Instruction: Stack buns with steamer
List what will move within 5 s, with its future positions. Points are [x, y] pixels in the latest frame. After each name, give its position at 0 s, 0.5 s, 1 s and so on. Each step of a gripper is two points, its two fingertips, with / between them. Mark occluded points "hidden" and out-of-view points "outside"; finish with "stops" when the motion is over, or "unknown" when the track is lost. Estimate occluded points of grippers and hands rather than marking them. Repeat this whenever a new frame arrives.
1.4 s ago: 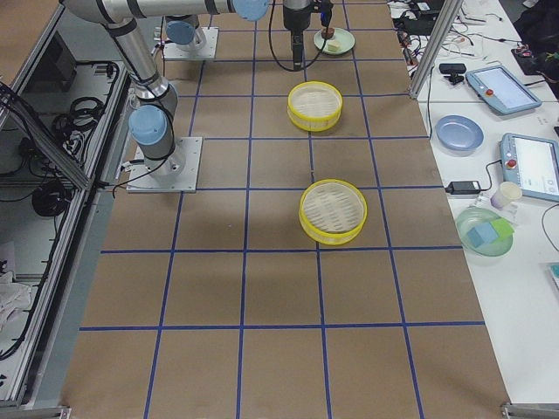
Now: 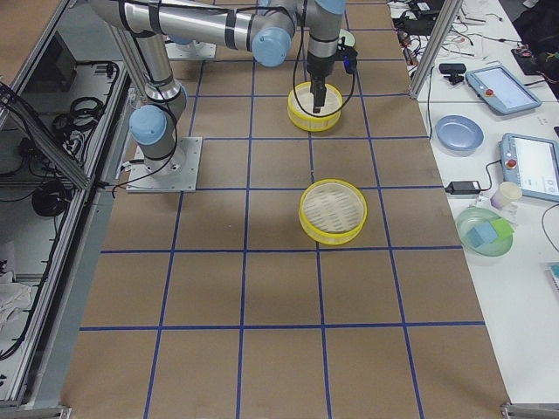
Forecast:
yellow steamer tray: [333, 211] [333, 211] [333, 211] [331, 212] [329, 213] [326, 214] [328, 207] [331, 197] [330, 196] [330, 192] [330, 181]
white bun: hidden hidden [335, 44] [336, 43] [339, 40] [342, 37] [342, 44] [340, 54] [326, 74] [318, 87] [318, 89]
robot's left gripper: outside outside [333, 10]/[333, 21] [338, 32]/[336, 42] [334, 44]/[333, 51] [341, 38]/[340, 40] [346, 36]/[346, 37] [340, 57]/[341, 57] [327, 80]/[327, 80] [316, 85]/[318, 89] [315, 81]/[319, 88]
robot's right gripper: [314, 95]/[316, 114] [321, 164]/[321, 187] [327, 222]/[327, 247] [328, 232]/[329, 256] [328, 237]/[329, 251] [329, 242]/[329, 244] [334, 232]/[334, 235] [338, 222]/[338, 225] [337, 221]/[338, 224] [336, 221]/[337, 223] [336, 208]/[336, 210]

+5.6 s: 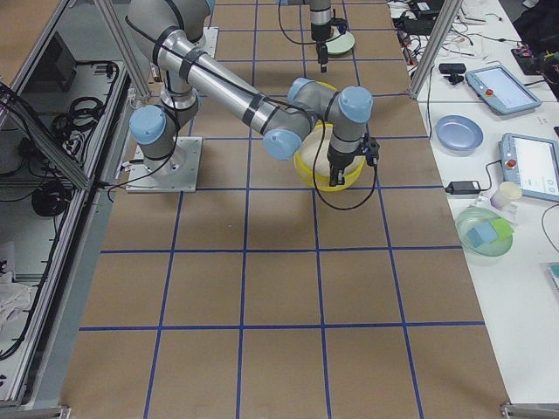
yellow steamer tray: [329, 159] [325, 131] [321, 104] [319, 91] stops
robot's left gripper: [321, 63]/[324, 72] [334, 17]/[333, 27] [331, 5]/[328, 16] [324, 16]/[321, 26] [324, 24]/[322, 34] [328, 27]/[327, 36] [329, 32]/[328, 35] [330, 27]/[330, 28] [331, 18]/[331, 19] [329, 24]/[329, 25] [325, 41]/[325, 42]
robot's right gripper: [332, 183]/[332, 185] [322, 136]/[322, 138] [315, 108]/[315, 110] [314, 107]/[314, 108] [316, 109]/[315, 110] [315, 110]/[315, 111] [314, 110]/[313, 112] [313, 110]/[313, 112] [313, 110]/[313, 112] [315, 104]/[313, 115] [323, 99]/[322, 116]

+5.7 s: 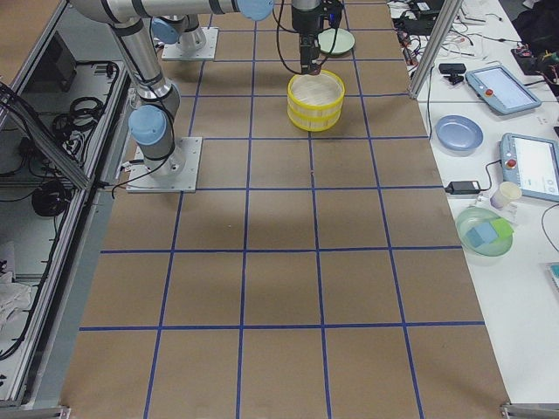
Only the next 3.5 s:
brown bun: [314, 69] [313, 73] [312, 76] [309, 81] stops
robot's left gripper: [313, 69]/[314, 70] [310, 73]/[313, 75] [311, 67]/[315, 72] [316, 54]/[318, 61] [318, 20]/[318, 29] outside outside outside

